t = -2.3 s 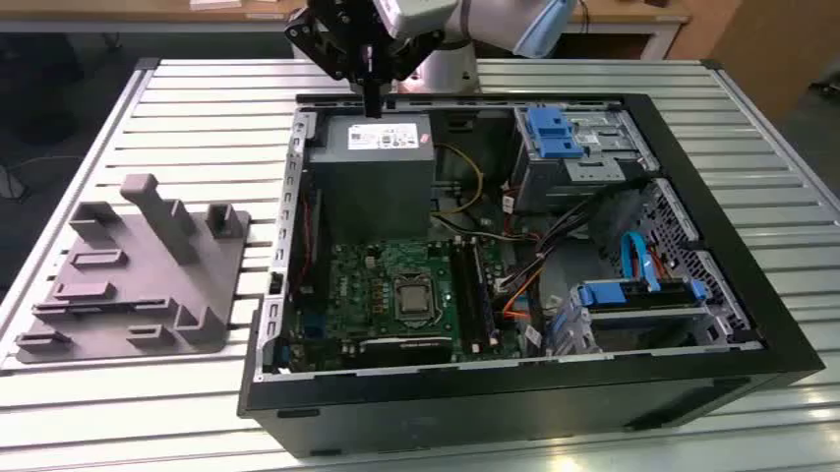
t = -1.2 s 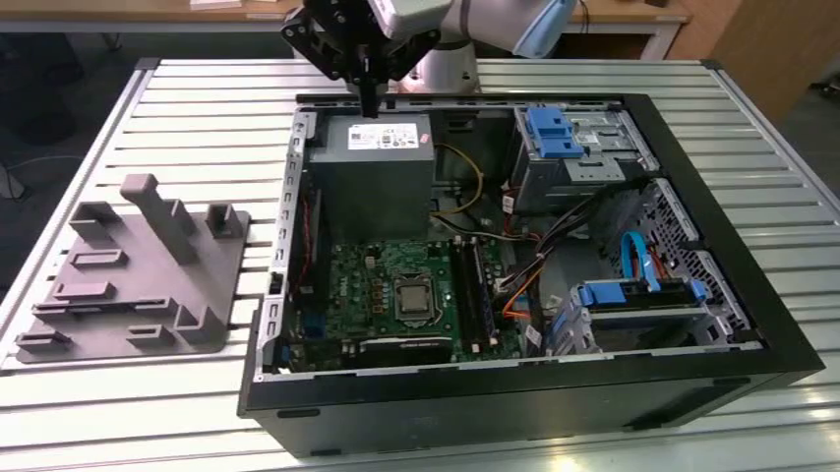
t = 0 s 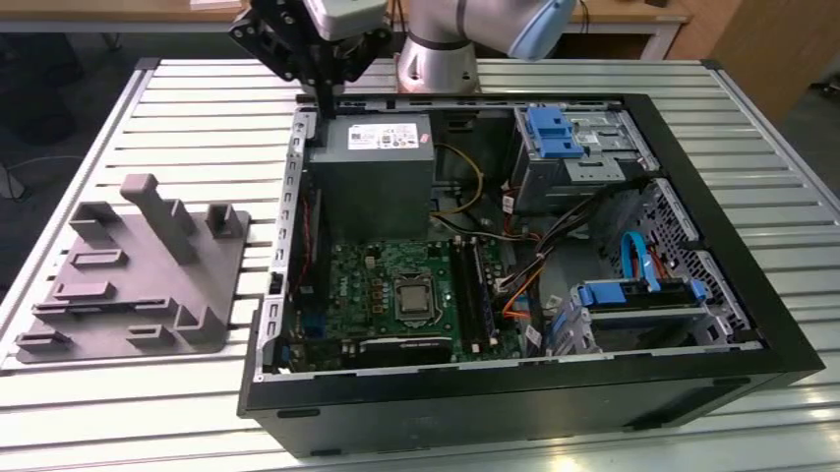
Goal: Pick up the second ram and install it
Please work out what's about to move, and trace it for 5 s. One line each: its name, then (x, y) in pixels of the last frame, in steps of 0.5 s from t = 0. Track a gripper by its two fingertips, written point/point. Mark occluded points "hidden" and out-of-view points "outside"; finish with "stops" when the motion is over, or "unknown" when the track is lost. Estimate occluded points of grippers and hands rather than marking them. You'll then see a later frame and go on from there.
gripper: (331, 120)/(331, 120) (313, 122)/(313, 122) (299, 123)/(299, 123) (283, 125)/(283, 125) (267, 127)/(266, 127) (247, 130)/(247, 130) (228, 132)/(228, 132) (213, 134)/(212, 134) (200, 135)/(200, 135) (187, 137)/(187, 137) (175, 138)/(175, 138)

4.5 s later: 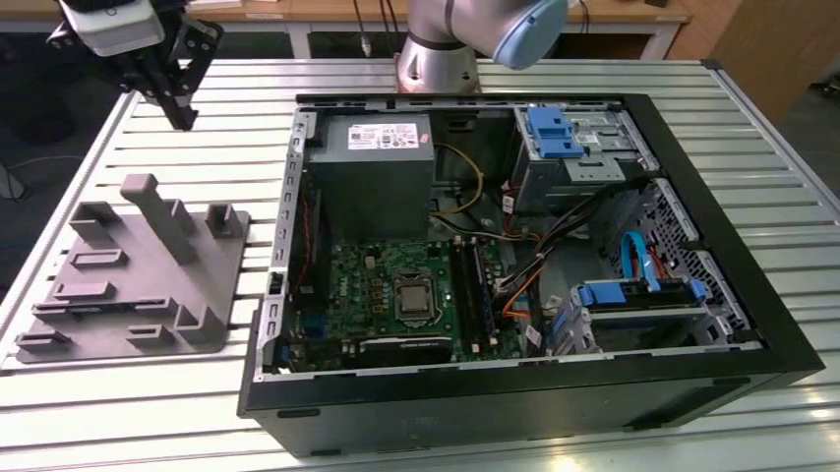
gripper: (187, 137)/(187, 137) (175, 138)/(175, 138) (159, 141)/(159, 141) (137, 144)/(136, 144) (117, 147)/(117, 147) (103, 149)/(103, 149) (92, 152)/(92, 152) (83, 154)/(82, 154) (75, 157)/(75, 157) (69, 159)/(69, 159) (66, 162)/(66, 162)

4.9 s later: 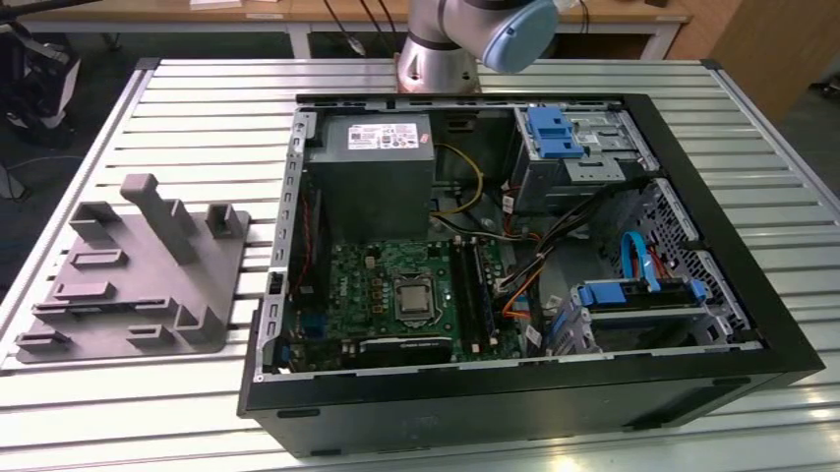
gripper: (67, 161)/(66, 161) (65, 164)/(65, 164) (66, 167)/(66, 167) (68, 170)/(68, 170) (68, 170)/(68, 170) (67, 174)/(67, 174) (64, 180)/(64, 180) (60, 186)/(59, 186) (56, 193)/(56, 193) (53, 199)/(52, 199) (51, 205)/(51, 205)

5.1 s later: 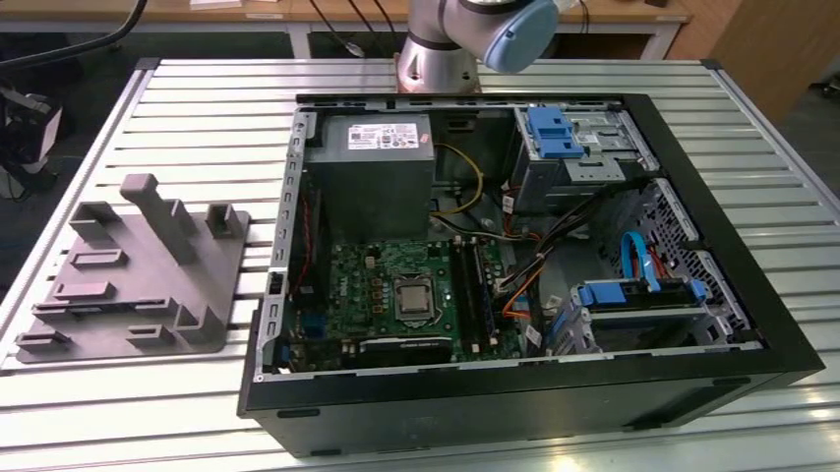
gripper: (51, 205)/(51, 205) (51, 210)/(51, 210) (51, 213)/(51, 213) (52, 217)/(51, 217) (52, 220)/(52, 220) (52, 224)/(52, 224) (52, 227)/(52, 227) (52, 230)/(52, 230) (51, 233)/(51, 233) (51, 236)/(51, 236) (50, 240)/(50, 240)

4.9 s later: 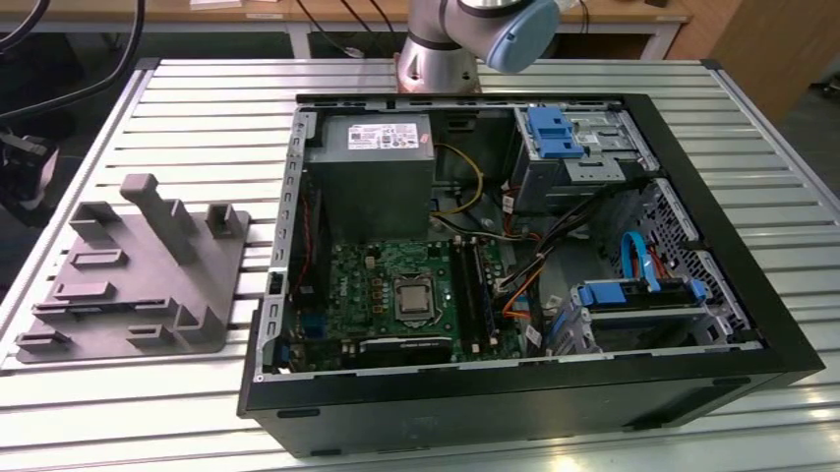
gripper: (50, 239)/(50, 239) (50, 242)/(49, 242) (49, 245)/(49, 245) (49, 248)/(49, 248) (49, 252)/(49, 252) (49, 256)/(49, 256) (50, 259)/(50, 259) (50, 262)/(50, 262) (51, 265)/(51, 265) (53, 268)/(53, 268) (56, 272)/(56, 272)

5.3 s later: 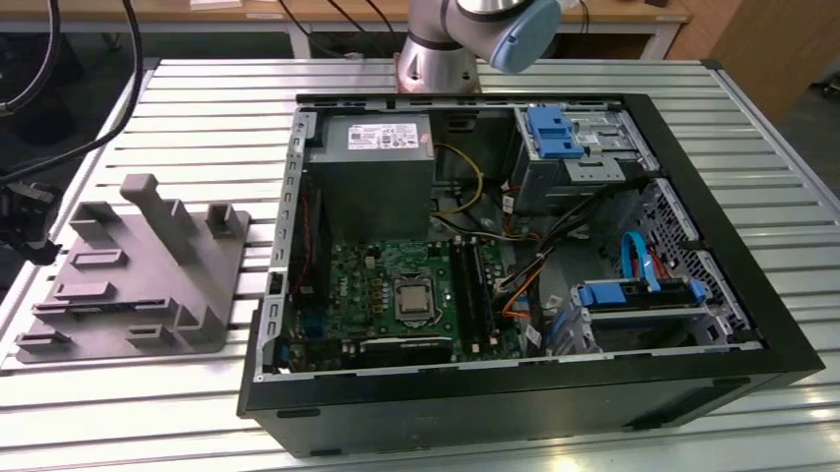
gripper: (58, 275)/(57, 275) (57, 286)/(57, 286) (58, 294)/(57, 294) (70, 298)/(70, 298) (87, 303)/(87, 303) (96, 308)/(95, 308) stops

